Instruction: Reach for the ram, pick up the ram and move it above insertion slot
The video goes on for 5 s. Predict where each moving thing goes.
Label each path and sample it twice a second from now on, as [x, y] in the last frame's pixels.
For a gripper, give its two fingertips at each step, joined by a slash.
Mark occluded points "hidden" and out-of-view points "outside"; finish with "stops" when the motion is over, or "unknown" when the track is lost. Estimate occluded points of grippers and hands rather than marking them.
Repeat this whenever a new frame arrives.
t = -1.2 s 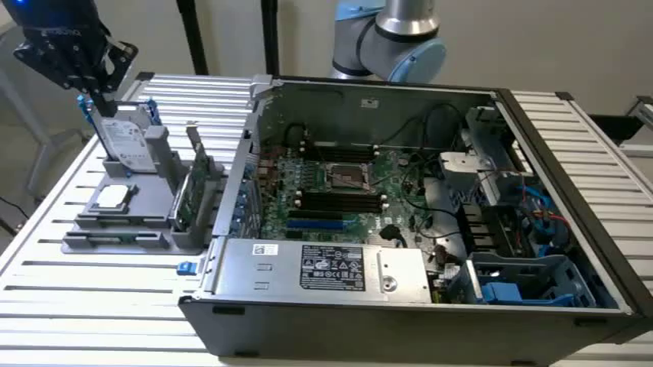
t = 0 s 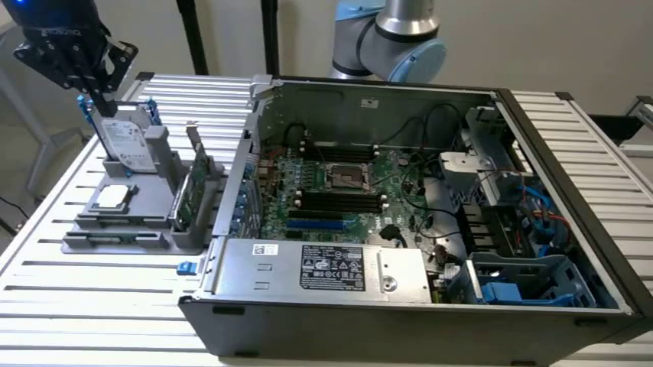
gripper: [113, 114]/[112, 114] [112, 115]/[112, 115] [107, 124]/[107, 124] [100, 138]/[100, 138] [94, 154]/[94, 154] [92, 164]/[91, 164] stops

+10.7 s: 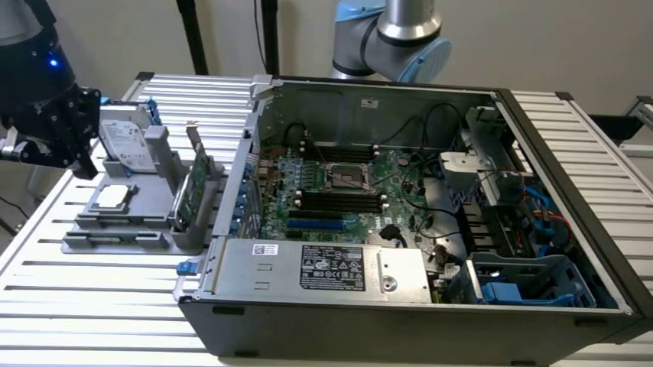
gripper: [90, 178]/[90, 178] [91, 179]/[91, 179] [88, 178]/[87, 178] [90, 174]/[83, 183] [95, 175]/[84, 190] [96, 179]/[86, 195] [98, 184]/[87, 200] [99, 189]/[89, 204] [100, 193]/[92, 209] [103, 198]/[94, 213] [105, 202]/[97, 218]

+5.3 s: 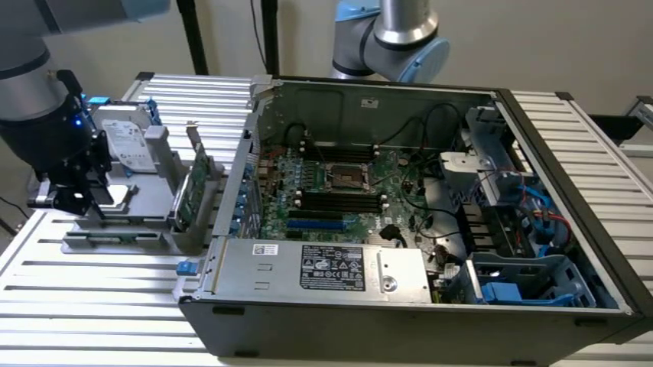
gripper: [106, 205]/[99, 221] [108, 210]/[101, 225] [110, 215]/[103, 230] [112, 219]/[106, 234] [114, 223]/[109, 238] [117, 226]/[112, 242] [119, 228]/[114, 243] stops

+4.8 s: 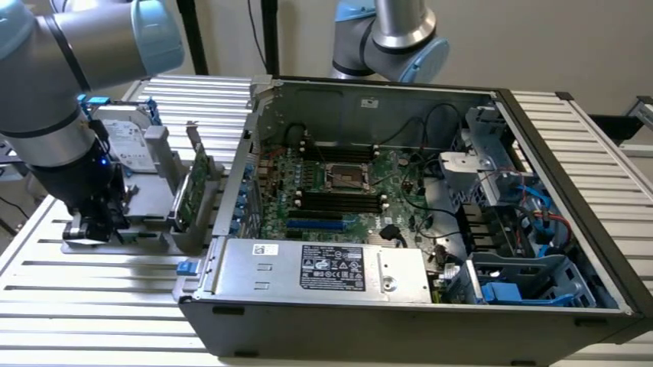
green RAM stick: [116, 240] [116, 240] [116, 240] [116, 240] [116, 240] [116, 238] [114, 236] [112, 232] [108, 226] [105, 220] [101, 213]
gripper: [122, 231]/[117, 246] [122, 234]/[119, 243] [121, 238]/[120, 240] [121, 238]/[120, 240] [121, 238]/[120, 240] [121, 238]/[120, 240] [119, 236]/[119, 238] [118, 234]/[117, 235] [116, 230]/[115, 232] [112, 224]/[112, 226] [109, 217]/[108, 218]

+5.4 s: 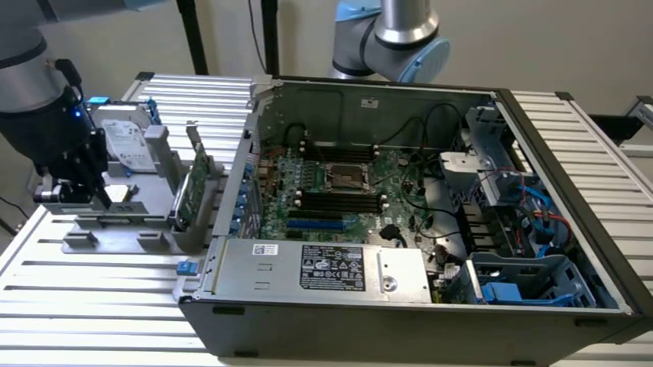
green RAM stick: [98, 208] [93, 197] [95, 187] [107, 178] [122, 170] [137, 162] [153, 154] [168, 146] [188, 144] [208, 143] [228, 141]
gripper: [105, 209]/[104, 211] [101, 199]/[100, 201] [105, 188]/[104, 190] [118, 179]/[117, 181] [131, 169]/[131, 171] [147, 160]/[146, 162] [163, 152]/[163, 154] [182, 145]/[181, 147] [201, 140]/[201, 142] [221, 139]/[221, 141] [242, 139]/[241, 141]

